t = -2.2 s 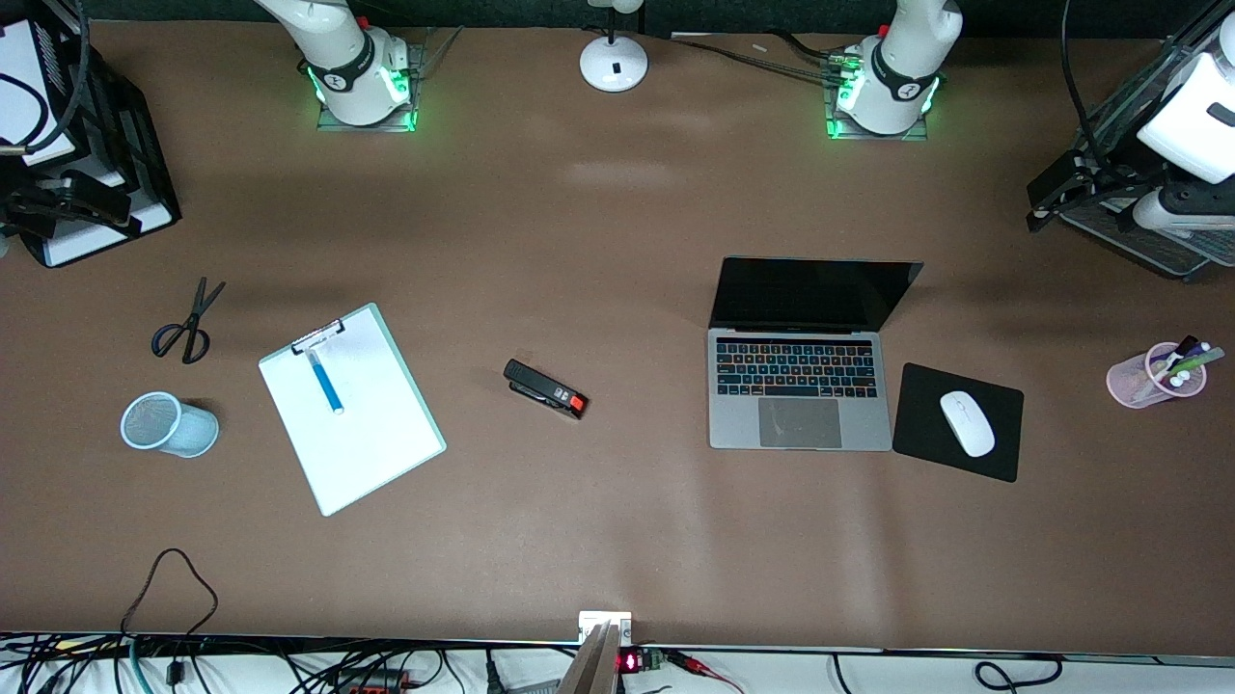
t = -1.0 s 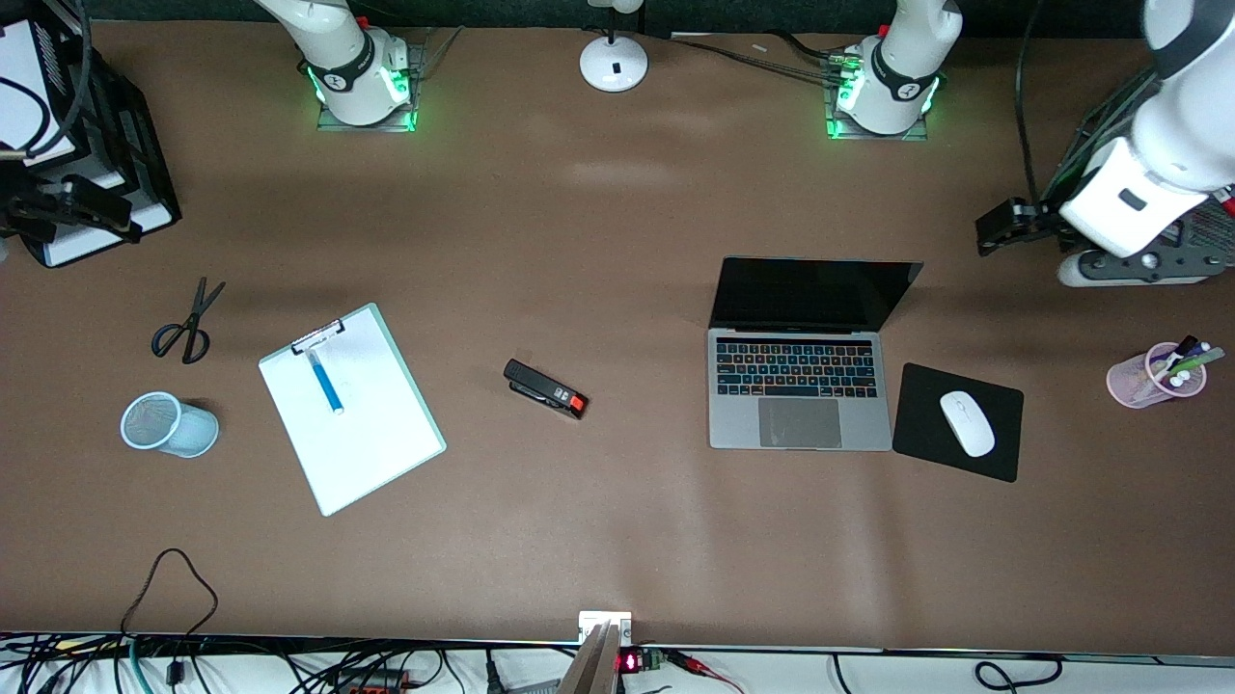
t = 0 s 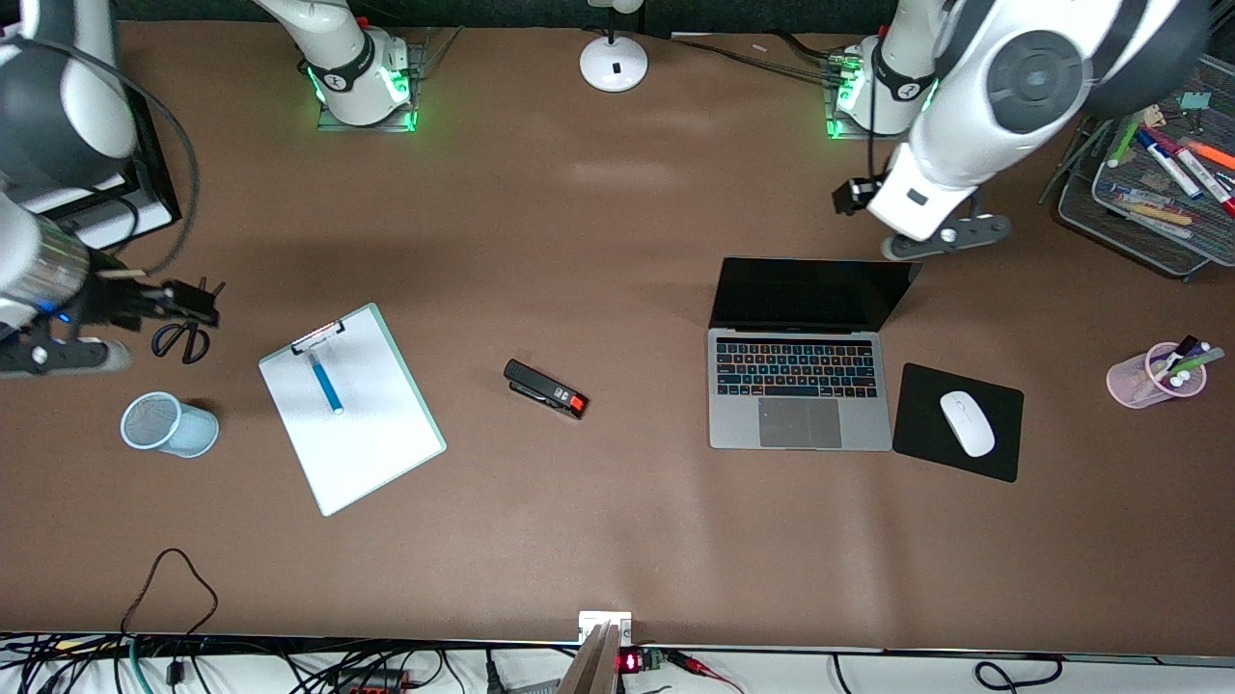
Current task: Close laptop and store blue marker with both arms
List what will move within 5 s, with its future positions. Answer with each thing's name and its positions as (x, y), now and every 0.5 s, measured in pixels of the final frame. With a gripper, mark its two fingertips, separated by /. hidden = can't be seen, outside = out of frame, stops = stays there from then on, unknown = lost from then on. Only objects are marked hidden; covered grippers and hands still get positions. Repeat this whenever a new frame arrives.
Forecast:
silver laptop: (805, 353) (805, 353) (805, 353) (805, 355) (803, 371) (802, 382) stops
robot's left gripper: (849, 210)/(915, 195) (815, 193)/(877, 175) (802, 206)/(860, 190) (792, 247)/(847, 231) (798, 293)/(855, 279) (806, 333)/(863, 320) (797, 374)/(850, 361) (795, 397)/(846, 384) (792, 402)/(841, 389) (788, 401)/(837, 389) (824, 423)/(878, 407)
robot's right gripper: (143, 327)/(213, 323) (206, 378)/(268, 370) (247, 400)/(303, 384) (278, 424)/(328, 401) (302, 422)/(346, 399) (313, 418)/(348, 398) (319, 414)/(349, 397) stops

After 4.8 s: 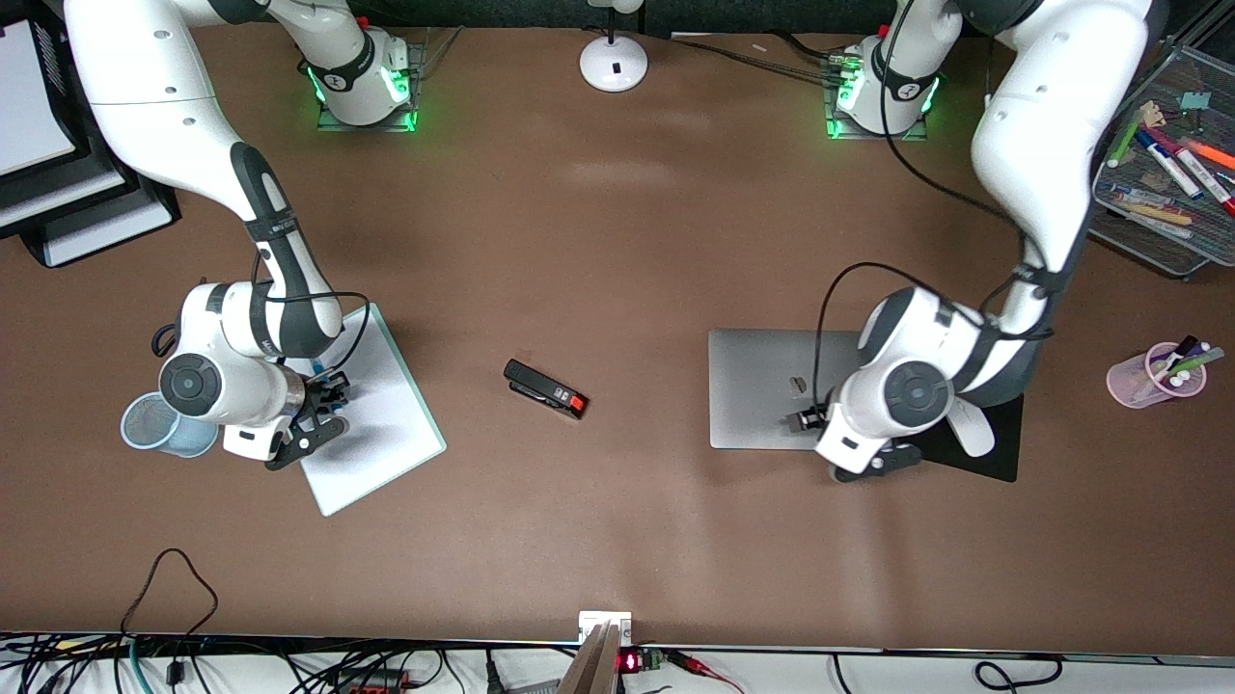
blue marker: (324, 380) (324, 380) (324, 380) (324, 380) (323, 383) (319, 390) (314, 398) (279, 408) (244, 418) (206, 419) (168, 420)
robot's left gripper: (803, 420)/(853, 406) (867, 407)/(928, 387) (912, 394)/(977, 369) (929, 372)/(1000, 353) (969, 336)/(1045, 324) (974, 314)/(1052, 304) (972, 303)/(1050, 293) (970, 290)/(1048, 280) (982, 277)/(1062, 267) (1008, 258)/(1091, 252) (1027, 245)/(1114, 241)
robot's right gripper: (325, 409)/(342, 400) (325, 409)/(342, 400) (326, 409)/(342, 400) (330, 408)/(338, 403) (330, 408)/(339, 403) (330, 408)/(339, 403) (315, 433)/(325, 427) (268, 448)/(278, 442) (247, 443)/(257, 436) (208, 431)/(218, 422) (172, 435)/(179, 423)

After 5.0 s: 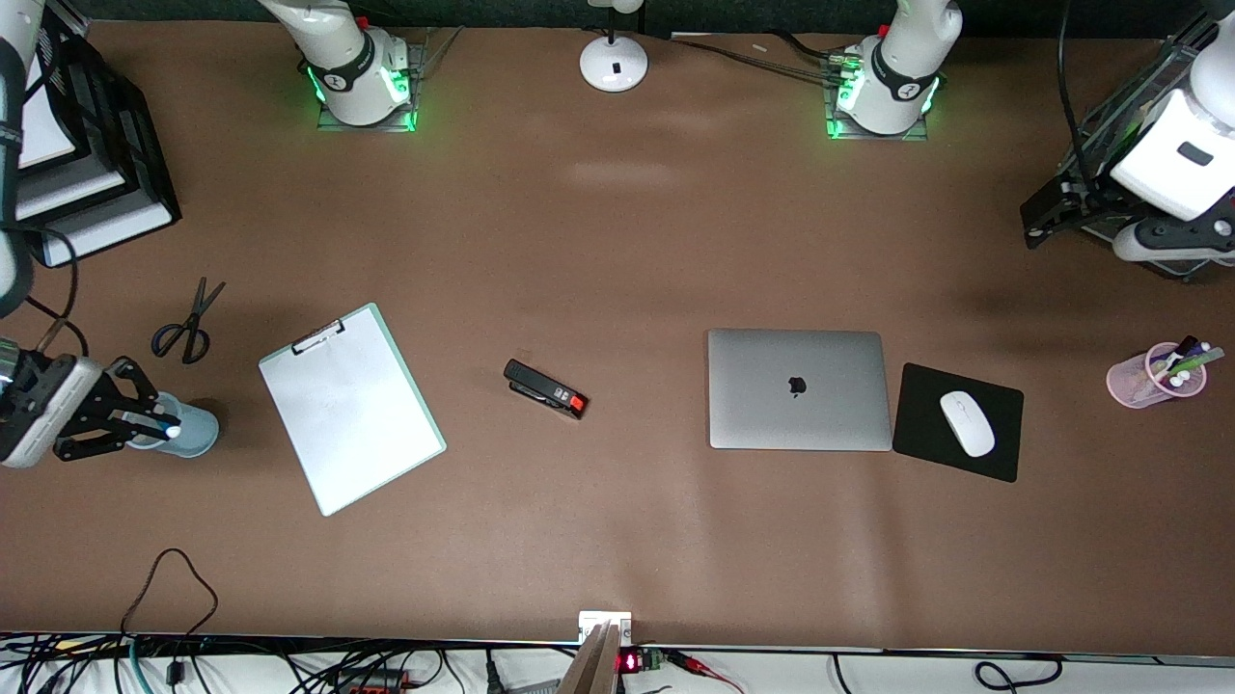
robot's right gripper: (170, 435)/(178, 423) (157, 433)/(164, 421) (154, 433)/(160, 421) (152, 431)/(157, 420) (158, 422)/(163, 411) (162, 420)/(166, 410) (165, 416)/(170, 405) (168, 419)/(177, 400) (130, 427)/(153, 370) (94, 417)/(118, 355) (139, 414)/(174, 361)

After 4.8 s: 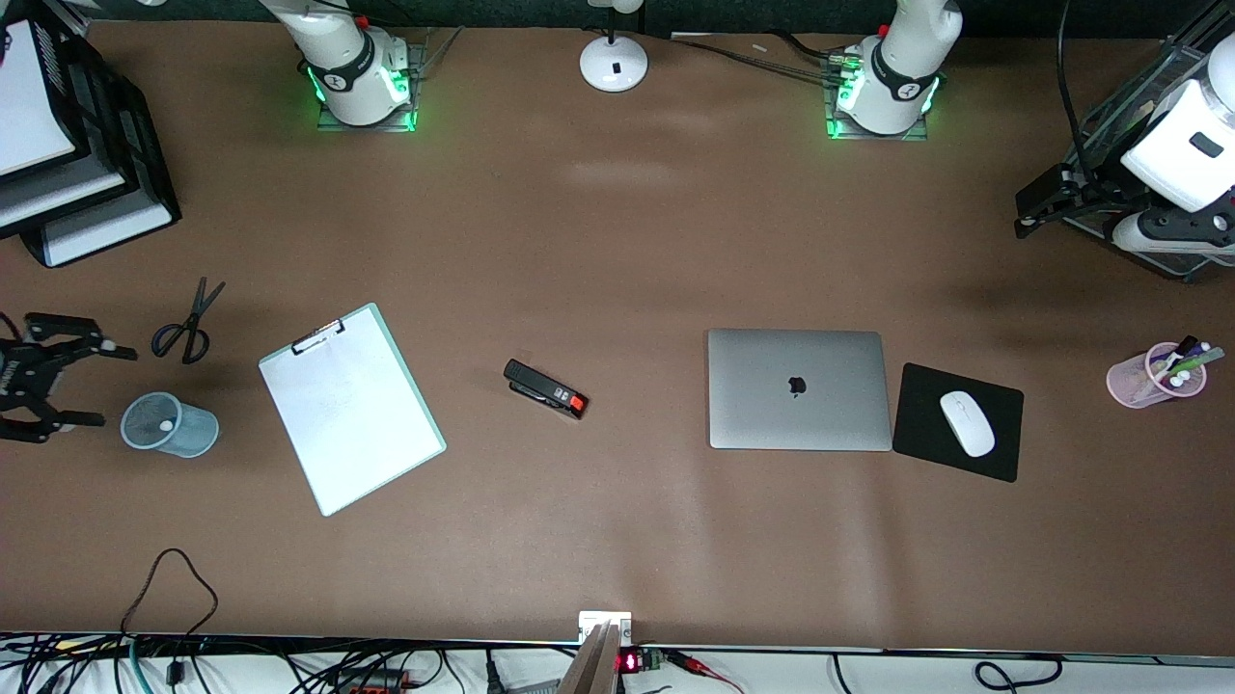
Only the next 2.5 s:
robot's right gripper: (110, 417)/(140, 358) (171, 407)/(214, 365) (191, 395)/(249, 370) (118, 327)/(192, 320) (48, 280)/(127, 283) (45, 257)/(123, 261)

